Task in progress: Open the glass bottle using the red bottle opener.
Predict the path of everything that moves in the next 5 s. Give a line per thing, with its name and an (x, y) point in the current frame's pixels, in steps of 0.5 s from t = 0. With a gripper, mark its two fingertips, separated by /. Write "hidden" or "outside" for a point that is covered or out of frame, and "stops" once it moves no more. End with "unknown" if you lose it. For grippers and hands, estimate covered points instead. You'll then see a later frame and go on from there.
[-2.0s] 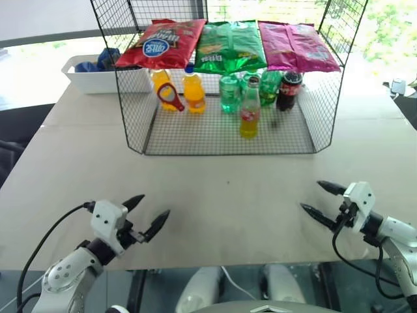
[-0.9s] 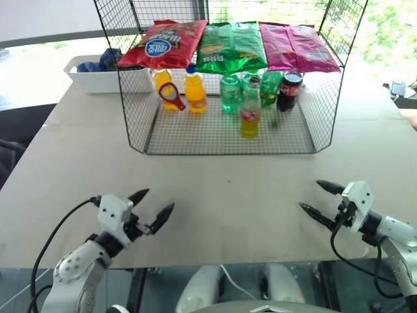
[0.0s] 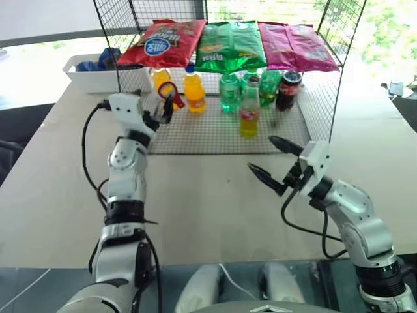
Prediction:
red bottle opener: (170, 96) (168, 95) (168, 91) (170, 89) (171, 86) (173, 83) (204, 121) (235, 158) (244, 171) (252, 174) (279, 158)
left gripper: (139, 90)/(171, 93) (152, 88)/(182, 92) (161, 88)/(171, 89) (164, 86)/(169, 86) (166, 85)/(170, 84) (167, 82)/(171, 80) (200, 119)/(203, 117) (232, 156)/(235, 154) (242, 170)/(245, 168) (253, 166)/(256, 169) (227, 126)/(242, 134)
right gripper: (268, 137)/(247, 163) (268, 134)/(246, 160) (268, 132)/(246, 158) (266, 131)/(244, 158) (265, 131)/(243, 158) (265, 132)/(242, 159) (259, 155)/(240, 180) (253, 177)/(238, 200) (250, 188)/(241, 200) (250, 191)/(246, 195) (276, 171)/(272, 173)

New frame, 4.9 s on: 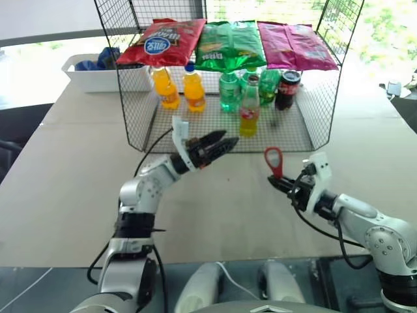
red bottle opener: (274, 162) (297, 140) (296, 140) (299, 134) (313, 110) (315, 106) (316, 105) (314, 104) (310, 105) (306, 106) (298, 105)
glass bottle of yellow soda: (250, 108) (250, 108) (250, 108) (250, 108) (250, 108) (251, 113) (231, 136) (221, 155) stops
red metal bottle cap: (255, 78) (255, 78) (255, 78) (255, 78) (254, 78) (253, 84) (230, 107) (219, 129) (219, 131) (220, 130) (225, 130)
left gripper: (226, 131)/(239, 138) (231, 104)/(251, 118) (240, 102)/(263, 113) (248, 100)/(272, 110) (246, 103)/(264, 111) (246, 114)/(266, 121) (226, 136)/(247, 147) (217, 139)/(241, 161) (217, 128)/(239, 152) (218, 125)/(238, 150) (222, 132)/(235, 143)
right gripper: (272, 175)/(268, 178) (294, 153)/(289, 154) (293, 152)/(288, 154) (297, 146)/(292, 147) (312, 121)/(305, 122) (314, 117)/(308, 118) (315, 115)/(308, 116) (312, 114)/(306, 115) (309, 115)/(303, 116) (304, 115)/(298, 116) (298, 114)/(292, 116)

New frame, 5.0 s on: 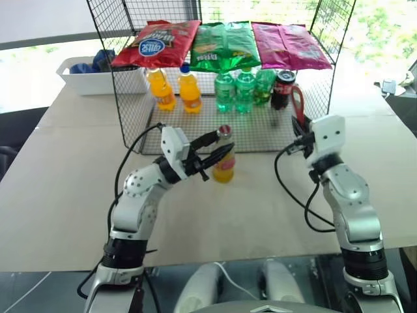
red bottle opener: (298, 105) (251, 122) (238, 125) (232, 126) (231, 127) (231, 128) (232, 123) (233, 111) (243, 101) (248, 102) (250, 124)
red metal bottle cap: (225, 130) (225, 129) (225, 129) (225, 129) (224, 129) (223, 129) (221, 130) (216, 135) (212, 137) (214, 177) (221, 198)
left gripper: (222, 132)/(235, 143) (223, 132)/(235, 143) (222, 130)/(234, 140) (222, 129)/(233, 139) (221, 129)/(232, 139) (219, 129)/(230, 139) (221, 129)/(232, 139) (223, 128)/(235, 138) (222, 127)/(233, 138) (215, 132)/(233, 149) (210, 142)/(230, 163)
right gripper: (298, 114)/(292, 116) (257, 121)/(252, 125) (246, 120)/(242, 125) (242, 120)/(238, 125) (241, 121)/(237, 126) (240, 122)/(236, 127) (241, 113)/(238, 119) (243, 98)/(241, 104) (254, 92)/(251, 98) (257, 97)/(254, 102) (256, 127)/(252, 132)

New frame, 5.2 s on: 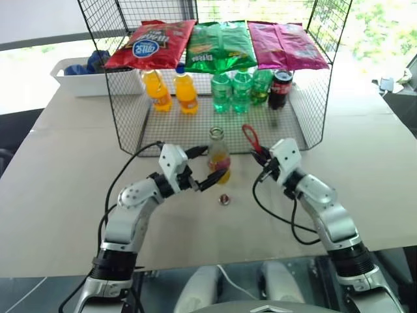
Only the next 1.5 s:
red bottle opener: (251, 138) (255, 161) (255, 172) (255, 172)
left gripper: (208, 147)/(228, 169) (200, 162)/(217, 185) (176, 174)/(194, 195) (158, 177)/(178, 196)
right gripper: (255, 147)/(251, 151) (271, 164)/(256, 174) (299, 178)/(278, 195) (317, 185)/(296, 205)

